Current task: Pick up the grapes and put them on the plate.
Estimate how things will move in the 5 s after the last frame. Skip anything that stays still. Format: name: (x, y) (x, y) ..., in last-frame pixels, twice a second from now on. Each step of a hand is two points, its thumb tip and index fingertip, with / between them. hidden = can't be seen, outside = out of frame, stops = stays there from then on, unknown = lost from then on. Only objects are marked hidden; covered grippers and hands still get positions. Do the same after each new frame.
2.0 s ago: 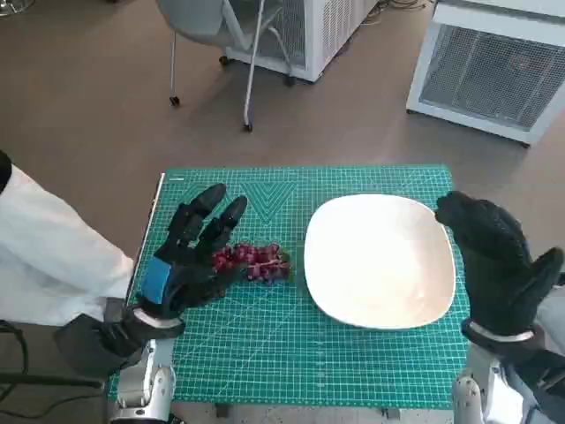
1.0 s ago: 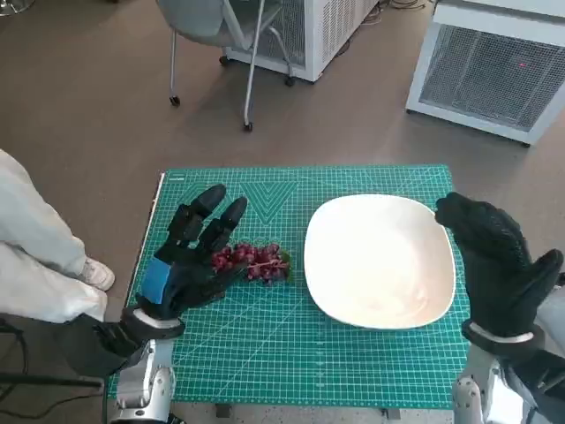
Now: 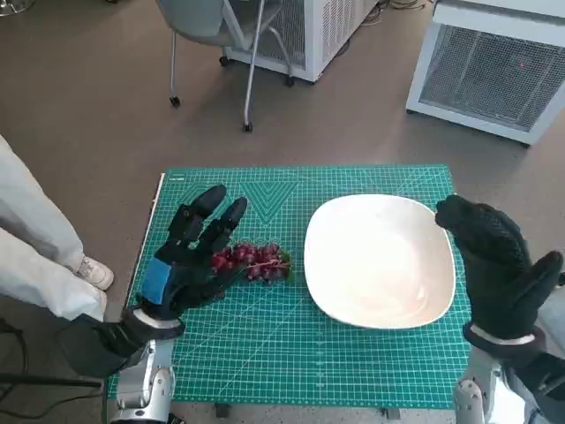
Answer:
bunch of red grapes: (246, 262) (246, 262) (246, 262) (246, 262) (246, 262) (246, 262) (244, 262) (243, 262) (238, 257) (235, 251) (232, 247)
left robot hand: (244, 269)/(243, 201) (246, 272)/(243, 202) (247, 289)/(247, 205) (237, 305)/(256, 221) (241, 299)/(264, 223) (247, 291)/(272, 223) (252, 284)/(276, 226) (252, 279)/(275, 229) (250, 269)/(270, 232) (250, 264)/(268, 234) (250, 260)/(267, 234)

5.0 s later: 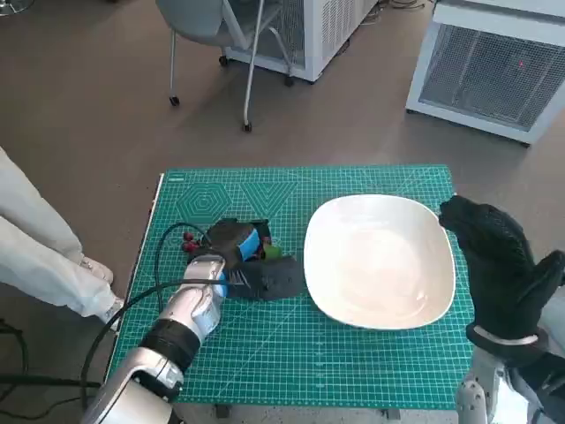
bunch of red grapes: (232, 247) (232, 246) (230, 244) (227, 231) (224, 225) (224, 221) (231, 225) (296, 213) (350, 200) (361, 209) (373, 225)
left robot hand: (250, 260)/(267, 234) (250, 258)/(267, 233) (249, 256)/(266, 232) (253, 247)/(271, 221) (252, 247)/(274, 212) (249, 247)/(273, 205) (256, 251)/(281, 210) (314, 238)/(343, 198) (359, 223)/(404, 188) (367, 230)/(413, 194) (373, 234)/(417, 190)

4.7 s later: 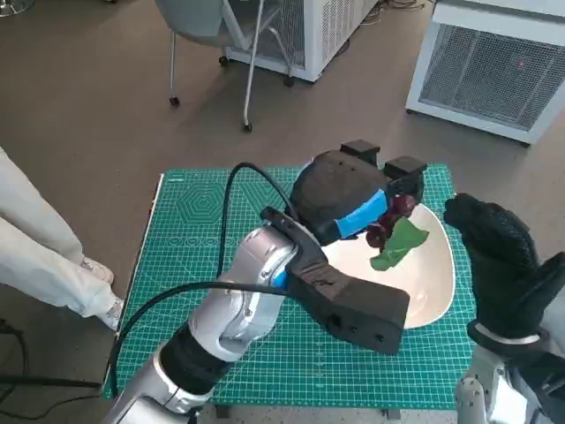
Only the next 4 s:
bunch of red grapes: (365, 213) (379, 234) (393, 255) (397, 263) stops
left robot hand: (371, 232)/(417, 196) (375, 235)/(417, 186) (380, 237)/(418, 176) (362, 234)/(391, 161) (321, 236)/(340, 158) (279, 245)/(290, 171) (251, 257)/(263, 193) (246, 260)/(261, 198) (245, 261)/(260, 200)

